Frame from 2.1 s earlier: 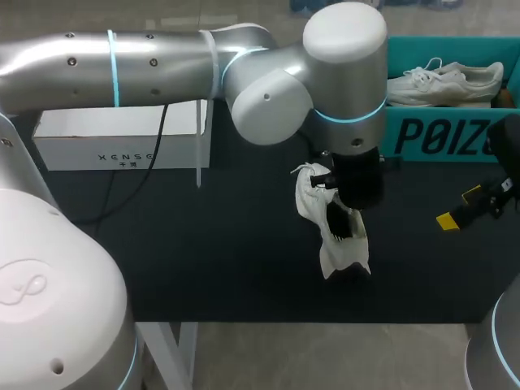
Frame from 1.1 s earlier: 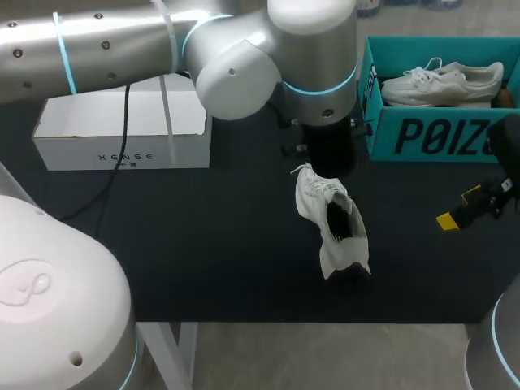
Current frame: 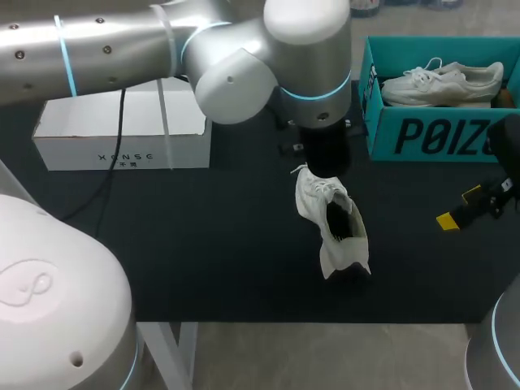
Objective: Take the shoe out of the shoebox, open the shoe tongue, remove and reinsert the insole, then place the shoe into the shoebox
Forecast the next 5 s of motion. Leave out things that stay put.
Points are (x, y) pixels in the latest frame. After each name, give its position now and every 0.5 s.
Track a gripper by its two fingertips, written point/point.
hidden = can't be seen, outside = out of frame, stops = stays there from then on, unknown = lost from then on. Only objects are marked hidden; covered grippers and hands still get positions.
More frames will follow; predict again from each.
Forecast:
robot's left gripper: (326, 168)/(326, 168) (329, 172)/(329, 172) (327, 174)/(327, 174) (331, 177)/(331, 177) (343, 205)/(343, 205) (340, 210)/(340, 210) (352, 214)/(327, 220) (369, 200)/(330, 210) (342, 169)/(325, 174) (332, 178)/(332, 178) (332, 202)/(332, 202)

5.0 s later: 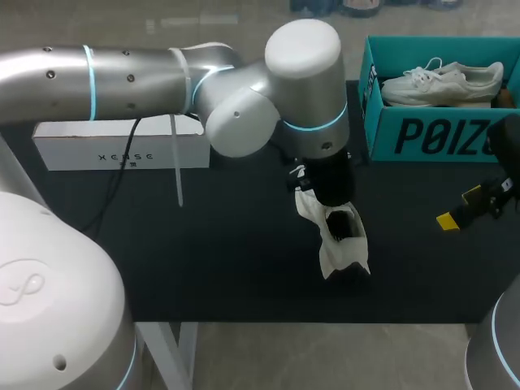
robot's left gripper: (332, 202)/(332, 202) (327, 203)/(327, 203) (308, 217)/(299, 227) (314, 208)/(285, 241) (304, 237)/(289, 277) (294, 234)/(299, 276) (318, 235)/(326, 274) (339, 232)/(348, 270) (349, 239)/(361, 275) (348, 241)/(362, 278) (347, 245)/(358, 273)

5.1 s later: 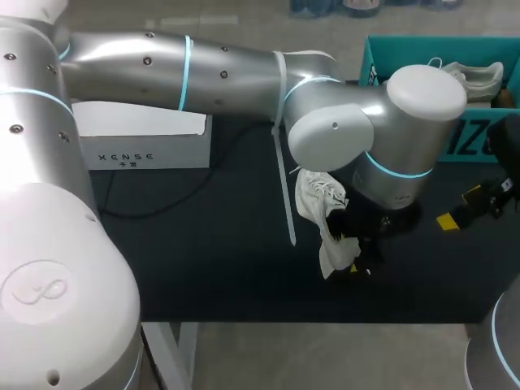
white sneaker with black trim: (332, 223) (320, 218) (307, 213) (301, 207) (299, 200) (297, 193) (249, 157) (185, 121) (179, 119) (155, 103) (135, 88)
robot's left gripper: (347, 248)/(356, 271) (345, 258)/(346, 261) (313, 254)/(313, 257) (270, 240)/(268, 242) (266, 240)/(264, 242) (247, 220)/(244, 222) (182, 157)/(178, 157) (117, 122)/(113, 122) (114, 123)/(110, 123) (95, 98)/(92, 98) (50, 66)/(46, 65)

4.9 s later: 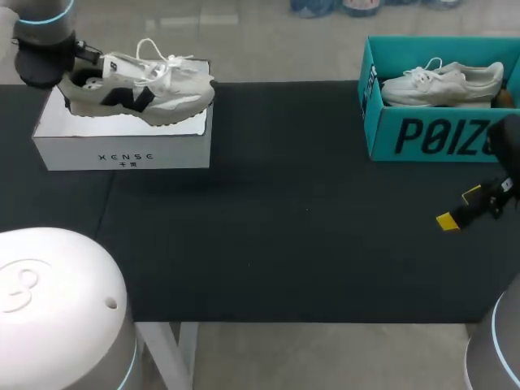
white sneaker with black trim: (136, 89) (128, 85) (119, 80) (124, 100) (124, 111) (128, 119) (125, 128) (125, 132) stops
robot's left gripper: (60, 69)/(57, 67) (35, 64)/(32, 63) (50, 68)/(47, 67) (58, 87)/(55, 86) (59, 98)/(56, 97) (64, 106)/(61, 105) (62, 115)/(59, 114) (63, 122)/(60, 121) (71, 123)/(51, 115) (89, 113)/(49, 108) (99, 120)/(57, 116)

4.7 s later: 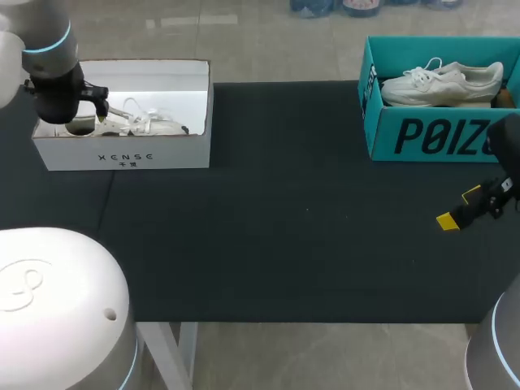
robot's right gripper: (441, 224)/(464, 203) (441, 224)/(464, 203) (469, 202)/(494, 179) (490, 129)/outside (461, 108)/(498, 90) (467, 79)/(507, 73) (473, 63)/(511, 59) (484, 64)/(518, 62) (484, 73)/(518, 70) (484, 78)/(517, 76) (489, 75)/(513, 73)

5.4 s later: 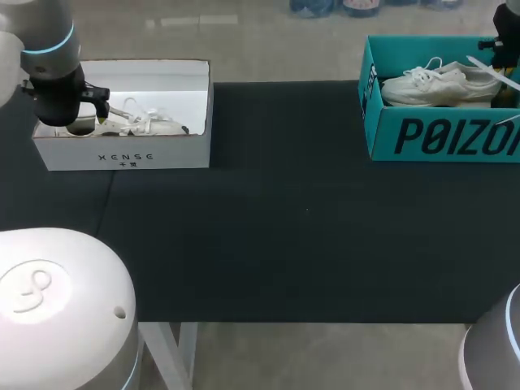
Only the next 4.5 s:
white sneaker with black trim: (444, 88) (447, 85) (450, 75) (456, 54) (461, 32) (453, 28) (437, 35) (399, 119) (370, 148) (341, 176)
robot's right gripper: (497, 75)/(501, 75) (501, 69)/(504, 68) (504, 56)/(506, 56) (509, 31)/(512, 31) outside outside (518, 10)/outside (474, 101)/(478, 102) (429, 152)/(433, 152) (405, 166)/(408, 167)

